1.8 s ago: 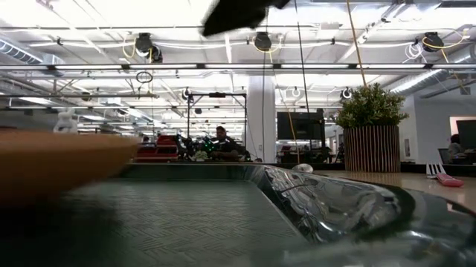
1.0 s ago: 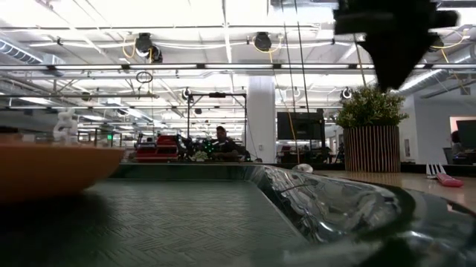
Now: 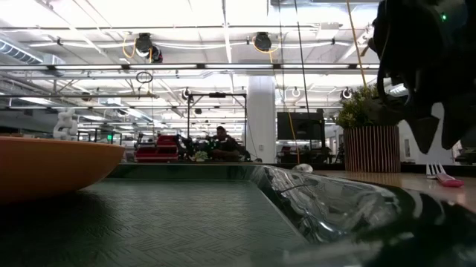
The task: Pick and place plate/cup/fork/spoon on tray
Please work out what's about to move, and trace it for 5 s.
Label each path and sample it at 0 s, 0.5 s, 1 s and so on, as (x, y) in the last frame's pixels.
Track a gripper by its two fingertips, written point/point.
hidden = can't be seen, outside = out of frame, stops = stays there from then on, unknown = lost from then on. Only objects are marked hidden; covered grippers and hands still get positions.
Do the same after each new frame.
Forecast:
fork with pink handle: (444, 177) (446, 177) (448, 177) (424, 177) (372, 137) (285, 54) (213, 10) (145, 7) (130, 15) (154, 63) (191, 127)
robot's right gripper: (412, 140)/(429, 136) (427, 165)/(446, 162) (427, 166)/(440, 164) (399, 169)/(404, 169) (347, 131)/(351, 132) (261, 45)/(263, 49) outside/(201, 1) outside outside/(128, 3) (168, 74)/(173, 78) (190, 116)/(195, 120)

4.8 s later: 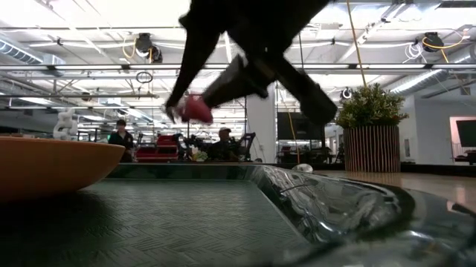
fork with pink handle: (191, 110) (190, 153) (189, 182) (189, 190) (188, 197) (188, 197) (189, 197) (188, 197) (178, 199) (159, 207) (157, 204)
robot's right gripper: (188, 97)/(193, 101) (189, 124)/(195, 128) (183, 144)/(193, 151) (175, 140)/(194, 154) (176, 68)/(196, 90) (205, 92)/(202, 94) (218, 158)/(218, 158) (213, 155)/(213, 155) (201, 174)/(201, 174) (173, 161)/(173, 161) (201, 96)/(201, 96)

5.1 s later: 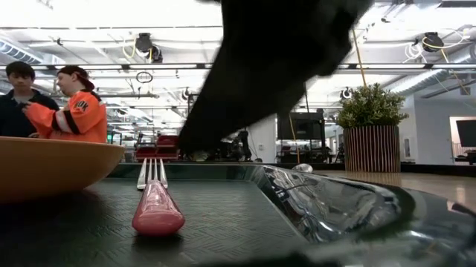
fork with pink handle: (157, 203) (136, 206) (125, 205) (123, 203) (123, 203) (123, 196) (89, 190) (76, 195) (93, 210) stops
robot's right gripper: (206, 119)/(206, 119) (188, 169)/(188, 169) (165, 161)/(165, 161) (156, 129)/(156, 129) (163, 149)/(163, 149) (178, 177)/(178, 177) (193, 184)/(193, 184) (193, 182)/(193, 182) (185, 146)/(185, 146) (244, 90)/(244, 90) (271, 119)/(281, 120)

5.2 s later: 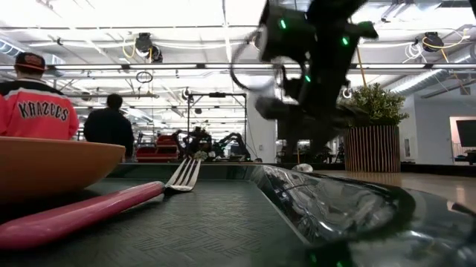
spoon with yellow handle: (303, 170) (303, 170) (303, 170) (304, 170) (305, 171) (309, 163) (301, 106) (265, 32) (206, 49) (273, 139) (255, 168)
robot's right gripper: (285, 147)/(301, 147) (289, 168)/(308, 170) (274, 142)/(292, 147) (277, 163)/(296, 166) (291, 169)/(303, 169) (296, 170)/(299, 170) (275, 125)/(278, 127) (250, 22)/(253, 28) (181, 41)/(187, 49) (239, 110)/(245, 115) (233, 152)/(239, 156)

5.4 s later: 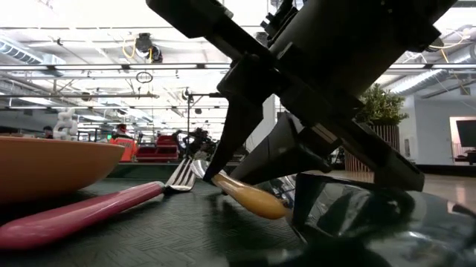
spoon with yellow handle: (241, 191) (239, 189) (243, 194) (208, 215) stops
robot's left gripper: outside outside outside outside outside outside outside outside (180, 12)/(180, 12) (169, 48)/(169, 48) (167, 55)/(167, 55)
robot's right gripper: (233, 164)/(240, 169) (232, 167)/(243, 174) (232, 173)/(244, 180) (232, 153)/(258, 168) (233, 75)/(264, 99) outside outside outside (329, 16)/(329, 16) (358, 50)/(358, 50) (376, 45)/(376, 45)

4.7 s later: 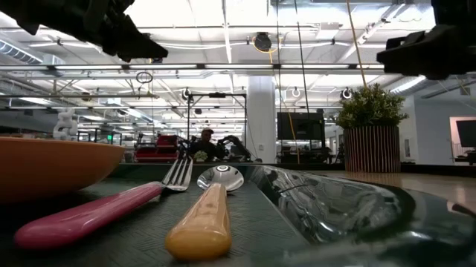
robot's left gripper: (168, 53)/(168, 52) (168, 49)/(168, 49) (169, 44)/(169, 44) (168, 47)/(168, 46) (168, 58)/(168, 58) (168, 58)/(168, 57) (168, 56)/(168, 56) (163, 75)/(163, 75) (139, 110)/(138, 110) (135, 81)/(135, 80) (131, 51)/(131, 51)
robot's right gripper: (368, 49)/(368, 49) (373, 43)/(373, 43) (354, 53)/(354, 53) (350, 62)/(350, 62) (370, 48)/(370, 48) (381, 39)/(381, 39) (377, 65)/(377, 65) (374, 52)/(374, 52) stops

